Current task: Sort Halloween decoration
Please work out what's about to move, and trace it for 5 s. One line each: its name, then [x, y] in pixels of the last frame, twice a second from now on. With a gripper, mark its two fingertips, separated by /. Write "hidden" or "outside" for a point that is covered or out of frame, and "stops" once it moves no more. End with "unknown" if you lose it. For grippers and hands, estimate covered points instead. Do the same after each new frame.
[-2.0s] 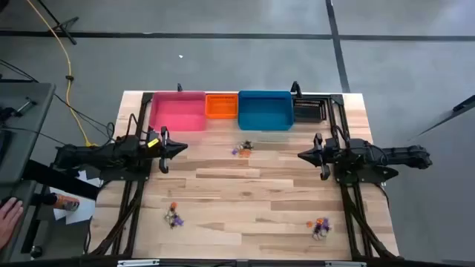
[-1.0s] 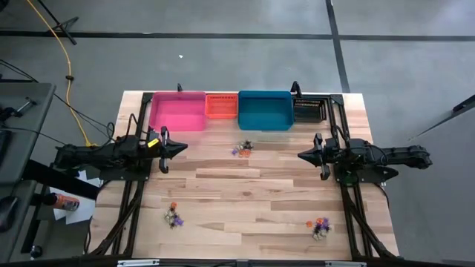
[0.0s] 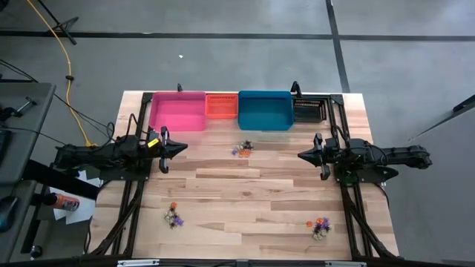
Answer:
robot's right gripper: [297, 156]/[297, 156] [297, 156]/[297, 156] [297, 156]/[297, 156] [315, 125]/[315, 125] [289, 152]/[289, 149] [301, 216]/[306, 212] [307, 226]/[313, 223] [307, 227]/[316, 220] [306, 228]/[315, 221] [306, 228]/[314, 222] [309, 225]/[312, 223]

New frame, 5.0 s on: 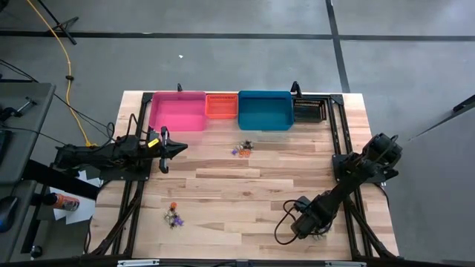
small orange pumpkin: hidden hidden [282, 171] [272, 128] [263, 134] [265, 136] [269, 133] hidden hidden hidden [300, 110]
robot's right gripper: [309, 225]/[312, 223] [306, 222]/[309, 219] [281, 169]/[283, 167] [269, 131]/[271, 127] [262, 138]/[263, 134] [261, 143]/[261, 138] [285, 109]/[288, 106] [301, 107]/[305, 106] [302, 110]/[306, 110] [298, 109]/[305, 109] [297, 96]/[306, 95]

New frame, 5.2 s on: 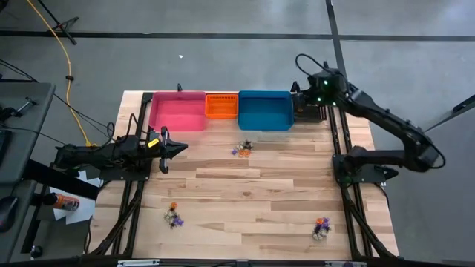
small orange pumpkin: [247, 153] [247, 153] [247, 153] hidden hidden hidden hidden hidden hidden [265, 133] [273, 114]
robot's right gripper: [290, 97]/[296, 95] [257, 124]/[260, 118] [248, 157]/[249, 150] [246, 159]/[246, 151] [247, 158]/[247, 150] [247, 158]/[247, 151] [246, 157]/[246, 154] [247, 152]/[247, 149] [276, 145]/[277, 142] [262, 136]/[262, 132] [262, 133]/[263, 129]

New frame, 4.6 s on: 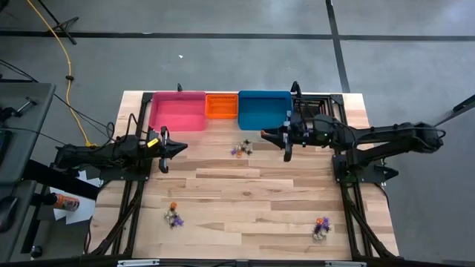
small orange pumpkin: [263, 133] [276, 110] hidden [309, 109] stops
robot's left gripper: [187, 147]/[187, 147] [187, 147]/[187, 147] [187, 147]/[187, 147] [187, 147]/[187, 147] [187, 147]/[187, 147] [187, 147]/[187, 147] [187, 147]/[187, 147] [186, 144]/[186, 144] [184, 140]/[184, 140] [190, 151]/[190, 154] [167, 195]/[168, 200]
robot's right gripper: [262, 135]/[262, 131] [268, 118]/[270, 115] [303, 100]/[308, 99] [305, 107]/[310, 106] [304, 110]/[309, 110] [302, 112]/[310, 111] [296, 100]/[303, 97] [288, 132]/[288, 132] [282, 133]/[282, 133] stops

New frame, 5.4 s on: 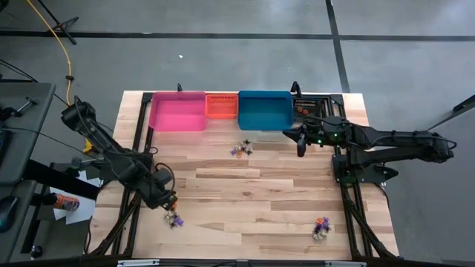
small orange pumpkin: [174, 205] hidden hidden hidden hidden hidden [232, 126] [233, 124] stops
robot's left gripper: [164, 198]/[168, 201] [170, 204]/[176, 206] [169, 205]/[175, 206] [170, 204]/[174, 205] [177, 192]/[179, 192] [211, 151]/[212, 151] [230, 130]/[231, 130] [233, 123]/[233, 123] stops
robot's right gripper: [283, 133]/[283, 132] [280, 136]/[281, 135] [281, 136]/[281, 136] [281, 137]/[281, 136] [281, 136]/[281, 136] [271, 124]/[271, 122] [246, 125]/[249, 113] [235, 131]/[236, 118] [231, 132]/[232, 119] [230, 125]/[231, 119] [231, 125]/[231, 119]

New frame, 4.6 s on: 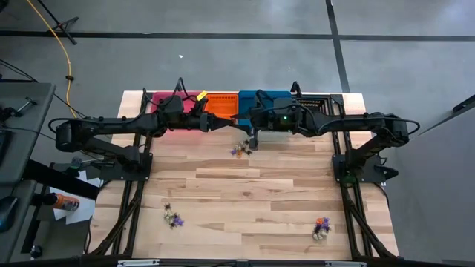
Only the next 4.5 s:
robot's left gripper: [233, 123]/[233, 123] [233, 123]/[233, 123] [229, 120]/[229, 120] [204, 119]/[207, 121] [214, 107]/[215, 113] [221, 116]/[221, 120] [219, 122]/[219, 126] [220, 123]/[219, 127] [216, 119]/[215, 124] [216, 118]/[215, 123]
robot's right gripper: [231, 125]/[231, 119] [231, 125]/[231, 119] [233, 124]/[233, 119] [280, 116]/[282, 112] [304, 123]/[307, 121] [303, 117]/[307, 117] [308, 109]/[313, 110] [303, 99]/[309, 99] [283, 112]/[286, 110] [270, 136]/[270, 131]

